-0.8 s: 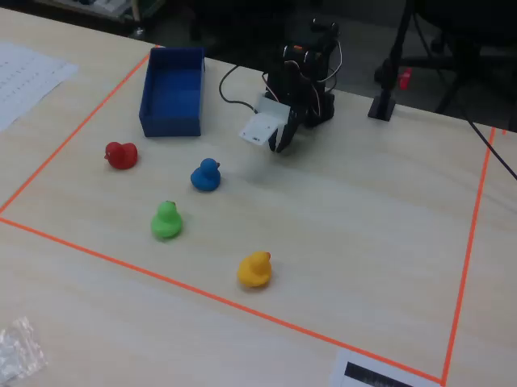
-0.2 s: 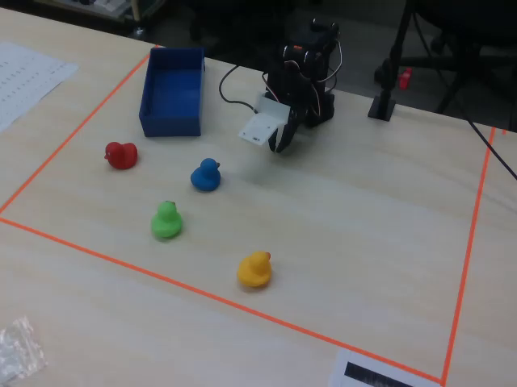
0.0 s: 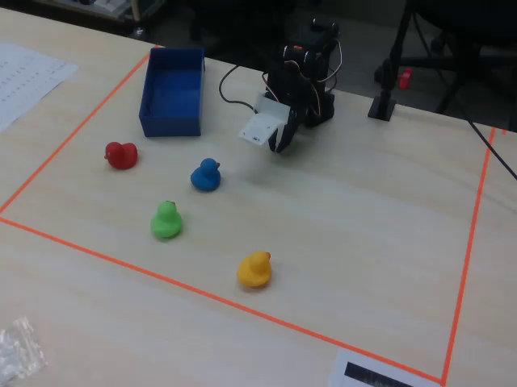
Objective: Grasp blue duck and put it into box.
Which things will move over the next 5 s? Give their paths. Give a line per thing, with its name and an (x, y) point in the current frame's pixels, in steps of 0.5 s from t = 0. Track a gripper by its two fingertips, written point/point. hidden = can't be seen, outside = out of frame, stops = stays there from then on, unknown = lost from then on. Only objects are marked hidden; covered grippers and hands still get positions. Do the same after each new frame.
black robot gripper: (273, 150)/(279, 152) (273, 150)/(279, 152) (273, 150)/(279, 152) (273, 150)/(279, 152) (256, 144)/(265, 150) (206, 127)/(225, 140) (179, 125)/(205, 143) (191, 147)/(216, 164) (191, 154)/(214, 170) (191, 158)/(209, 171) (190, 163)/(204, 172)

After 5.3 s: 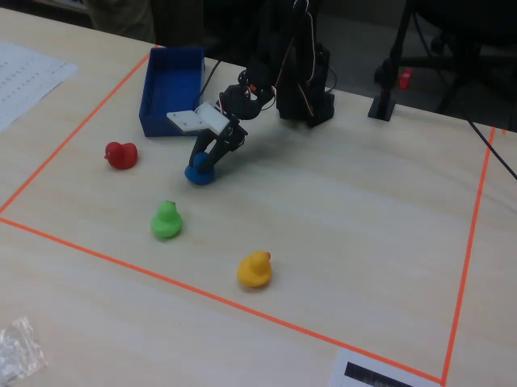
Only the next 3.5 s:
blue rubber duck: (200, 170) (173, 142) (159, 81) (163, 62) (169, 77) (175, 92) (177, 98) (177, 98)
black robot gripper: (190, 165)/(201, 173) (166, 135)/(173, 144) (153, 75)/(155, 82) (172, 66)/(174, 70) (203, 96)/(206, 99) (234, 126)/(239, 127) (258, 143)/(263, 145) (273, 150)/(279, 153)

